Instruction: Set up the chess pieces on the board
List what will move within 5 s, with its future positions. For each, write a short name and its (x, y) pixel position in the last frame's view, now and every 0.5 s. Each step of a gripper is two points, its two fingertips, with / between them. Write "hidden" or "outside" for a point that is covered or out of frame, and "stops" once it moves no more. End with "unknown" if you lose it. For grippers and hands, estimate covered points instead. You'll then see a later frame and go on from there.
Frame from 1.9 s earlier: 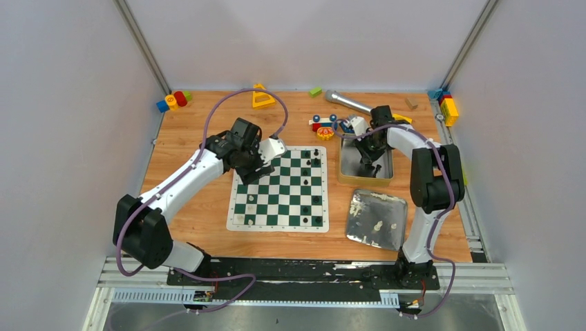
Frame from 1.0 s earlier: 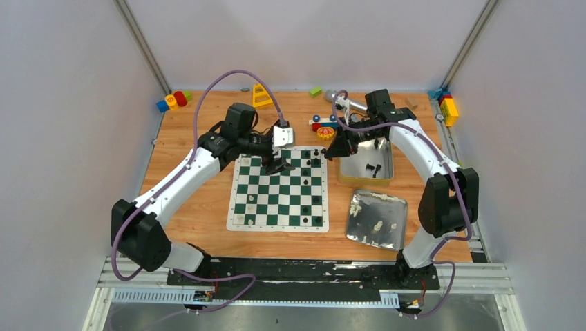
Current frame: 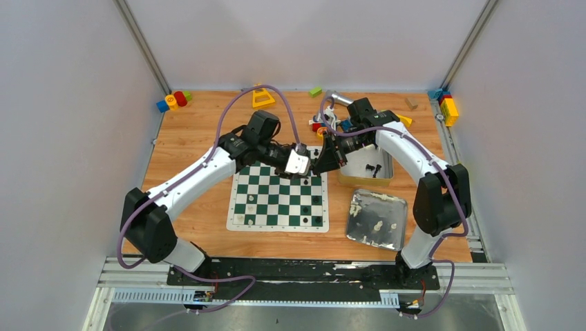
black chess piece: hidden hidden hidden hidden (304, 156) (305, 153) (306, 152) (307, 152) (307, 152) (311, 155) (317, 164)
robot's left gripper: (313, 164)/(309, 178) (315, 165)/(311, 176) (314, 169)/(313, 173) (306, 170)/(305, 174) (296, 153)/(297, 156) (304, 147)/(305, 150) (305, 146)/(306, 149) (305, 147)/(306, 150) (305, 148)/(306, 151) (300, 145)/(307, 159) (268, 130)/(282, 150)
robot's right gripper: (313, 172)/(313, 171) (313, 173)/(312, 172) (313, 174)/(313, 172) (318, 170)/(318, 166) (319, 160)/(322, 154) (311, 152)/(314, 148) (308, 153)/(309, 152) (309, 152)/(310, 151) (310, 151)/(311, 151) (313, 153)/(313, 152) (325, 162)/(326, 161)

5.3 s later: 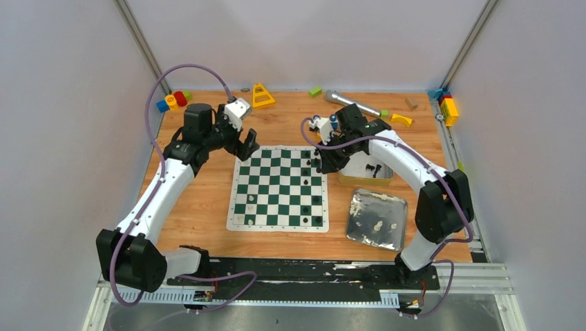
robot's left gripper: (241, 129)/(259, 145) (225, 136)/(246, 150) (220, 139)/(241, 153) (211, 138)/(234, 150) stops
robot's right gripper: (323, 172)/(325, 170) (318, 175)/(320, 173) (320, 178)/(321, 176) (319, 177)/(321, 174) (321, 180)/(322, 177) (320, 181)/(321, 178) (319, 182)/(322, 175) (312, 177)/(319, 166) (352, 144)/(363, 139) (367, 148)/(375, 147) (373, 147)/(381, 146)

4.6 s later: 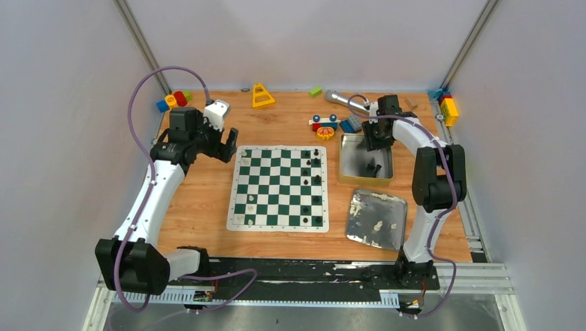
black chess pawn: (378, 167) (378, 167) (378, 167) (377, 166) hidden (299, 172) (299, 175) (299, 174) (299, 174) hidden (308, 153)
robot's left gripper: (212, 138)/(235, 149) (213, 138)/(236, 149) (213, 138)/(236, 149) (216, 138)/(238, 149) (240, 138)/(256, 155) (289, 147)/(288, 173) (299, 161)/(296, 180) (301, 167)/(298, 180) (300, 172)/(299, 177) (298, 172)/(298, 172) (307, 153)/(307, 153)
robot's right gripper: (369, 150)/(376, 148) (374, 146)/(381, 145) (375, 146)/(379, 146) (376, 147)/(377, 147) (350, 148)/(351, 147) (302, 174)/(302, 174) (301, 177)/(301, 177) (300, 176)/(300, 176) (300, 176)/(300, 176) (304, 169)/(304, 165) (310, 154)/(313, 150)

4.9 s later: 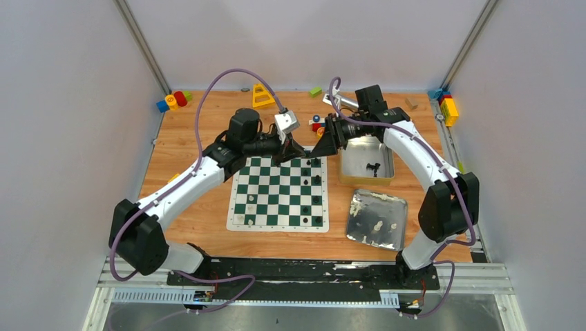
robot's left gripper: (306, 153)/(306, 153) (310, 154)/(310, 154) (309, 152)/(309, 152) (309, 152)/(309, 152) (310, 152)/(310, 152) (310, 153)/(310, 153) (285, 148)/(296, 167) (228, 142)/(247, 156) (200, 151)/(222, 157) stops
robot's right gripper: (311, 155)/(314, 151) (310, 150)/(311, 149) (311, 152)/(312, 151) (311, 152)/(312, 151) (311, 152)/(312, 151) (311, 153)/(311, 152) (315, 147)/(315, 146) (307, 173)/(308, 172) (309, 190)/(310, 189) stops

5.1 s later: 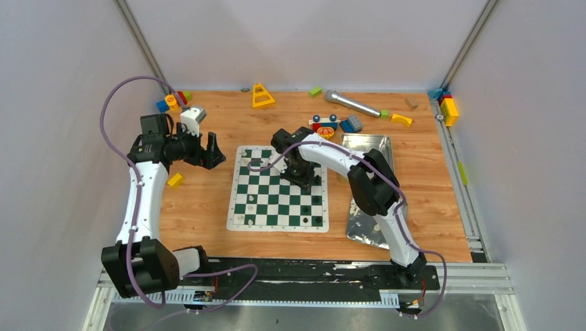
black chess piece: hidden hidden hidden (372, 166) (372, 166) (372, 166) (374, 166) (368, 159) (347, 153) (321, 157) (306, 164)
robot's left gripper: (204, 150)/(224, 157) (204, 150)/(224, 157) (205, 149)/(225, 157) (209, 150)/(228, 159) (215, 149)/(231, 159) (218, 150)/(233, 161) (219, 149)/(234, 159) (223, 146)/(237, 158) (264, 141)/(271, 159) (305, 135)/(301, 161) (306, 153)/(300, 171)
robot's right gripper: (308, 191)/(309, 190) (308, 191)/(308, 190) (305, 191)/(308, 184) (336, 153)/(348, 145) (368, 159)/(382, 155) (369, 166)/(381, 162) (373, 167)/(377, 166) (368, 159)/(370, 158) (350, 147)/(351, 146) (311, 165)/(311, 164) (309, 166)/(308, 165)

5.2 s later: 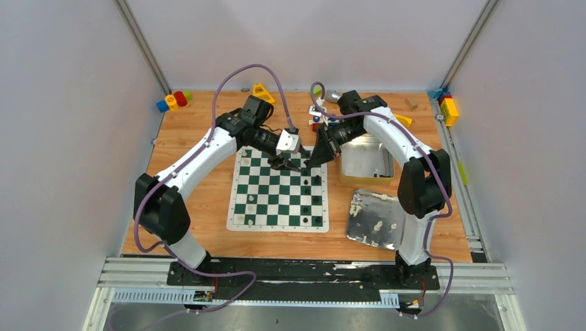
black chess piece: (306, 165) (305, 167) (305, 167) (306, 164) (305, 157) (299, 149) (299, 143) (299, 141) (311, 141) (322, 152) (321, 186)
robot's left gripper: (307, 155)/(302, 172) (311, 159)/(306, 171) (309, 163)/(307, 168) (309, 162)/(308, 166) (302, 154)/(302, 157) (292, 143)/(293, 145) (297, 141)/(298, 142) (297, 139)/(299, 140) (287, 138)/(299, 147) (244, 125)/(260, 136) (233, 128)/(251, 141)
robot's right gripper: (308, 166)/(308, 166) (308, 168)/(308, 167) (308, 168)/(308, 168) (309, 166)/(309, 166) (311, 161)/(311, 159) (308, 152)/(311, 149) (301, 142)/(304, 140) (300, 142)/(301, 142) (309, 141)/(309, 141) (327, 148)/(327, 147) (322, 187)/(323, 186)

